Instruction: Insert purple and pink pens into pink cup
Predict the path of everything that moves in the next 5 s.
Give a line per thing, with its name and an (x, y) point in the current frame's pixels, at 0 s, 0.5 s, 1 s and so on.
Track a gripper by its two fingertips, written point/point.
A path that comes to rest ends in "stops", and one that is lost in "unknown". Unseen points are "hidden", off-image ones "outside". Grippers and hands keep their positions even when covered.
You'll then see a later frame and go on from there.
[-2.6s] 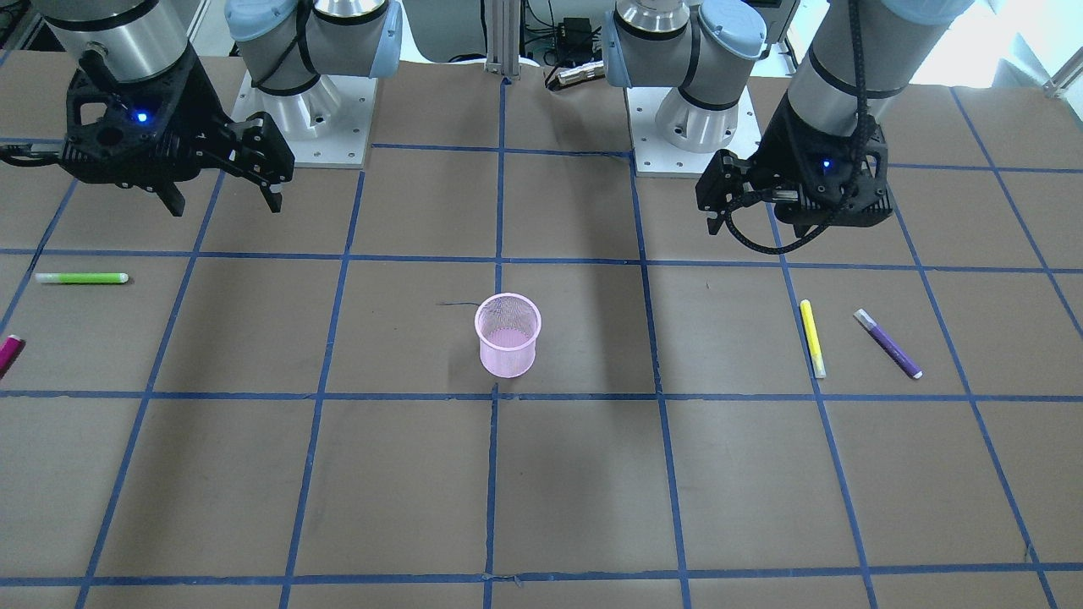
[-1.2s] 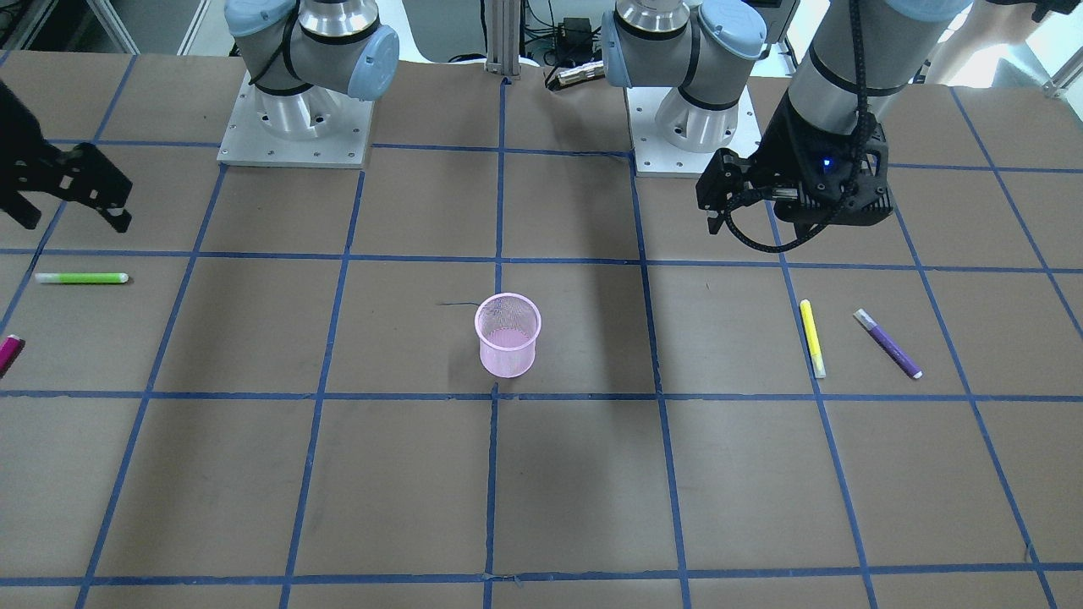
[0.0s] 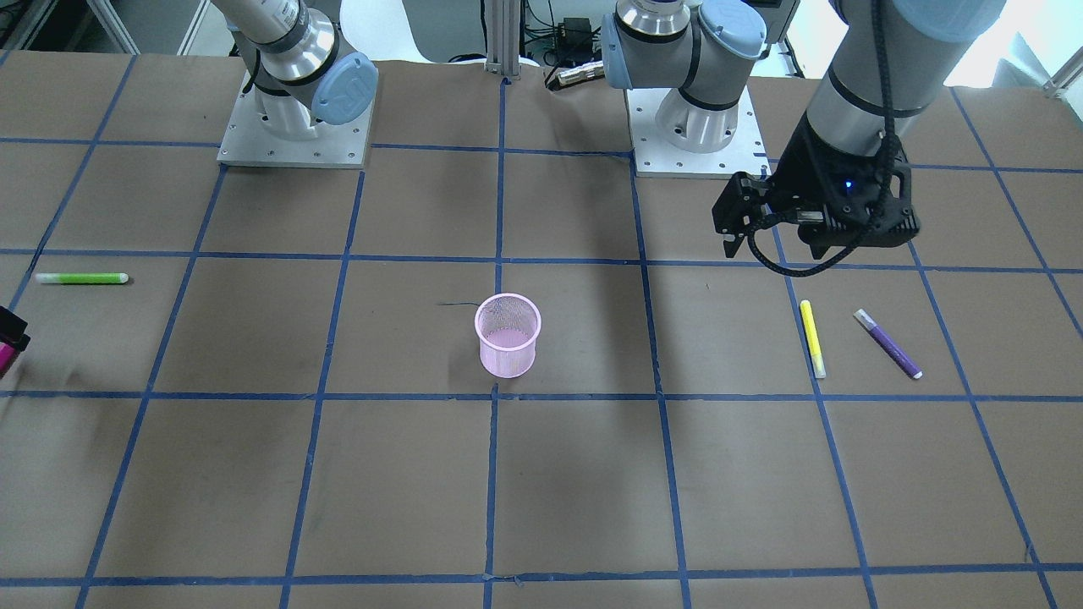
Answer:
pink pen: (3, 360) (3, 360) (3, 360) (4, 360) (49, 372) (95, 384) (206, 369) (367, 334) (478, 309) (511, 299) (526, 297)
purple pen: (888, 343) (888, 343) (888, 343) (888, 343) (888, 343) (888, 343) (890, 344) (892, 345) (907, 348) (942, 355) (950, 359)
robot's left gripper: (809, 255)/(730, 253) (886, 274)/(816, 285) (976, 297)/(930, 323) (978, 327)/(942, 357) (948, 351)/(914, 380) (929, 357)/(897, 385) (916, 362)/(892, 383) (907, 369)/(899, 376) (934, 372)/(927, 378) (996, 385)/(986, 391) (981, 389)/(969, 395)
robot's right gripper: (26, 344)/outside (31, 341)/outside (31, 344)/(7, 340) (20, 340)/(4, 337) (8, 331)/outside (103, 355)/(86, 353) (262, 328)/(247, 326) (443, 291)/(430, 288) (531, 268)/(521, 262) (573, 248)/(563, 240) (570, 248)/(562, 239)

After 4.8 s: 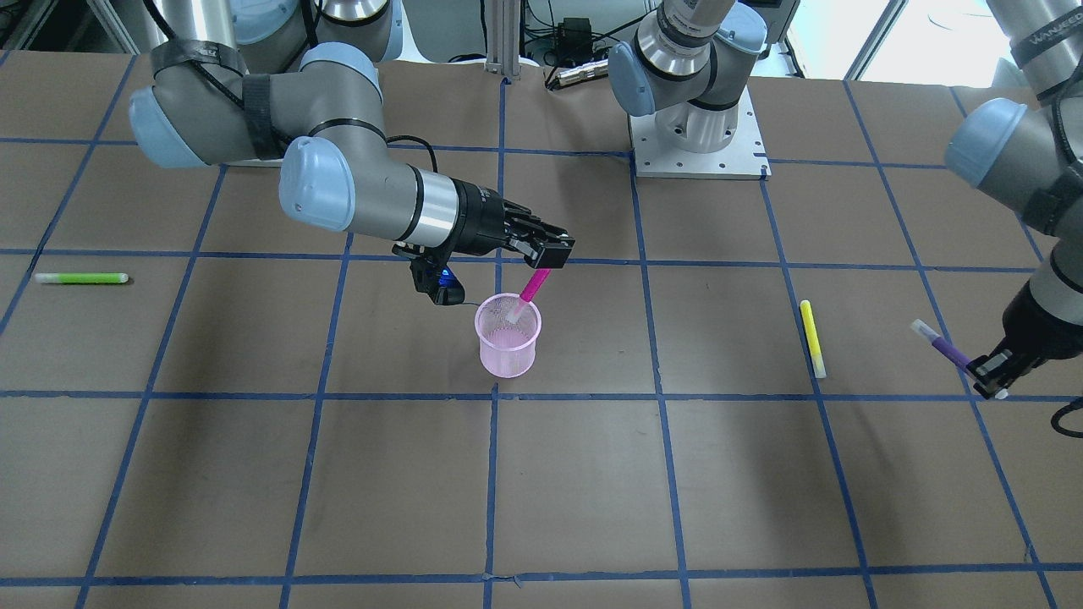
pink pen: (528, 294) (523, 299) (517, 320) (514, 330) (514, 330) (514, 330) (514, 330) (514, 330) (515, 329) (517, 325) (520, 321)
purple pen: (959, 359) (941, 360) (896, 361) (816, 355) (708, 343) (601, 330) (564, 326) (540, 324) (519, 322) (517, 330) (514, 337)
robot's left gripper: (991, 389)/(979, 395) (968, 392)/(956, 398) (921, 396)/(908, 402) (897, 388)/(884, 395) (771, 391)/(757, 398) (633, 366)/(619, 372) (552, 346)/(539, 352) (534, 339)/(521, 345) (533, 334)/(520, 341) (539, 329)/(506, 345) (566, 319)/(495, 341)
robot's right gripper: (574, 246)/(565, 237) (557, 259)/(550, 251) (546, 278)/(534, 262) (526, 309)/(499, 278) (411, 340)/(370, 314) (300, 331)/(236, 313) (259, 306)/(183, 292) (249, 259)/(161, 253) (241, 234)/(145, 239) stops

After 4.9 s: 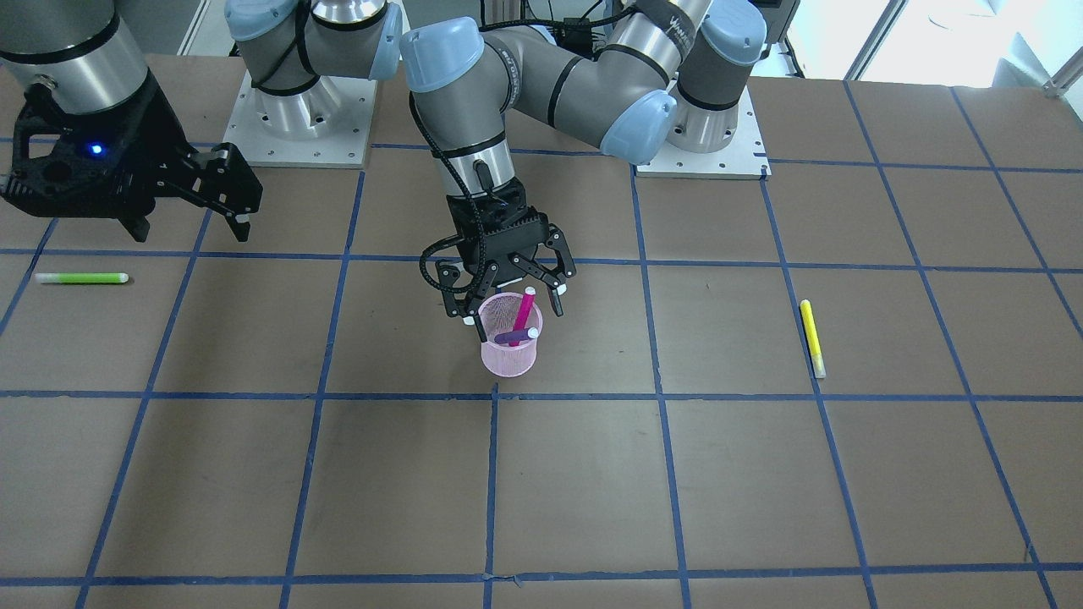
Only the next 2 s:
robot's left gripper: (556, 316)/(487, 339) (630, 320)/(554, 336) (737, 303)/(660, 315) (794, 252)/(715, 253) (797, 216)/(719, 213)
robot's right gripper: (242, 235)/(150, 234) (242, 236)/(150, 236) (242, 235)/(150, 235) (256, 235)/(164, 233) (259, 250)/(163, 249)

